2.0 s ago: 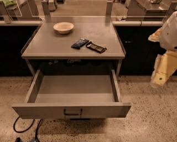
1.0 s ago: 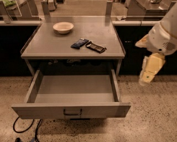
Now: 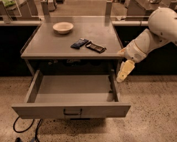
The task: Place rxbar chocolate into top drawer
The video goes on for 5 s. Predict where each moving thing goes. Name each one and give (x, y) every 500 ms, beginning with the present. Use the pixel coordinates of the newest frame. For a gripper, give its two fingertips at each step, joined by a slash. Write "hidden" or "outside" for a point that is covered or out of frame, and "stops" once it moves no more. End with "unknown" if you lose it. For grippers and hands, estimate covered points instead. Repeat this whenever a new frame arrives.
robot gripper with yellow fingers: (119, 80)/(118, 54) (116, 78)/(115, 52) (110, 74)/(110, 47) (104, 68)/(105, 42) (97, 62)/(99, 36) (90, 58)/(90, 36) (91, 57)/(92, 35) (90, 57)/(94, 34) (92, 55)/(100, 34) (91, 55)/(100, 35) (95, 55)/(105, 37)

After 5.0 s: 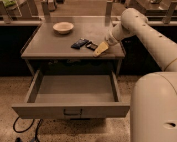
robot gripper with yellow fingers: (95, 55)/(105, 37) (93, 58)/(103, 40) (93, 58)/(103, 40) (93, 58)/(103, 40) (93, 58)/(103, 40) (96, 52)/(103, 38) (105, 34)/(104, 31) (108, 27)/(107, 25) (108, 27)/(107, 25) (107, 29)/(108, 23) (103, 35)/(113, 17)

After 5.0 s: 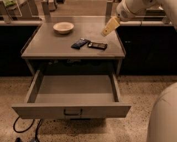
robot gripper with yellow fingers: (103, 35)/(113, 17) (102, 35)/(112, 16) (102, 38)/(111, 20) (101, 41)/(110, 26) (103, 46)/(110, 31) (104, 49)/(111, 35) (101, 50)/(109, 35) (100, 51)/(107, 37) stops

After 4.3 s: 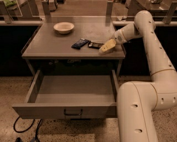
robot gripper with yellow fingers: (100, 52)/(108, 38) (100, 51)/(107, 38) (99, 51)/(107, 38) (99, 51)/(107, 37) (100, 51)/(107, 38) (100, 51)/(107, 38) (100, 51)/(107, 39) (100, 51)/(106, 39) (100, 47)/(103, 42) (101, 46)/(102, 43) (101, 44)/(101, 42)

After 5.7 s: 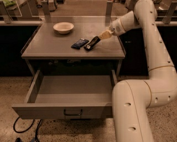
black rxbar chocolate bar: (92, 43) (95, 34) (91, 27) (100, 17) (107, 10) (107, 11) (101, 19) (118, 18) (126, 19) (123, 23) (123, 24)
robot gripper with yellow fingers: (99, 38)/(99, 36) (96, 24)/(96, 23) (92, 16)/(91, 15) (95, 12)/(93, 11) outside outside (104, 7)/(103, 5) (123, 6)/(122, 4) (129, 7)/(127, 4) (125, 10)/(124, 8) (125, 11)/(124, 8)

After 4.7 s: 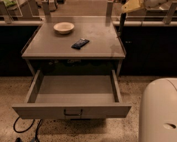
black rxbar chocolate bar: (122, 24) (124, 24) (125, 23) (129, 23) (129, 34) (127, 36) (114, 51) (96, 67) (92, 71) (84, 68) (79, 65)
robot gripper with yellow fingers: (123, 12)/(123, 9) (126, 10)/(125, 8) (129, 9)/(128, 6) (134, 7)/(133, 5) (134, 18)/(132, 14) (132, 21)/(131, 18) (120, 36)/(119, 34) (101, 54)/(101, 51) (95, 56)/(94, 53) (87, 55)/(86, 52) (82, 54)/(82, 51)

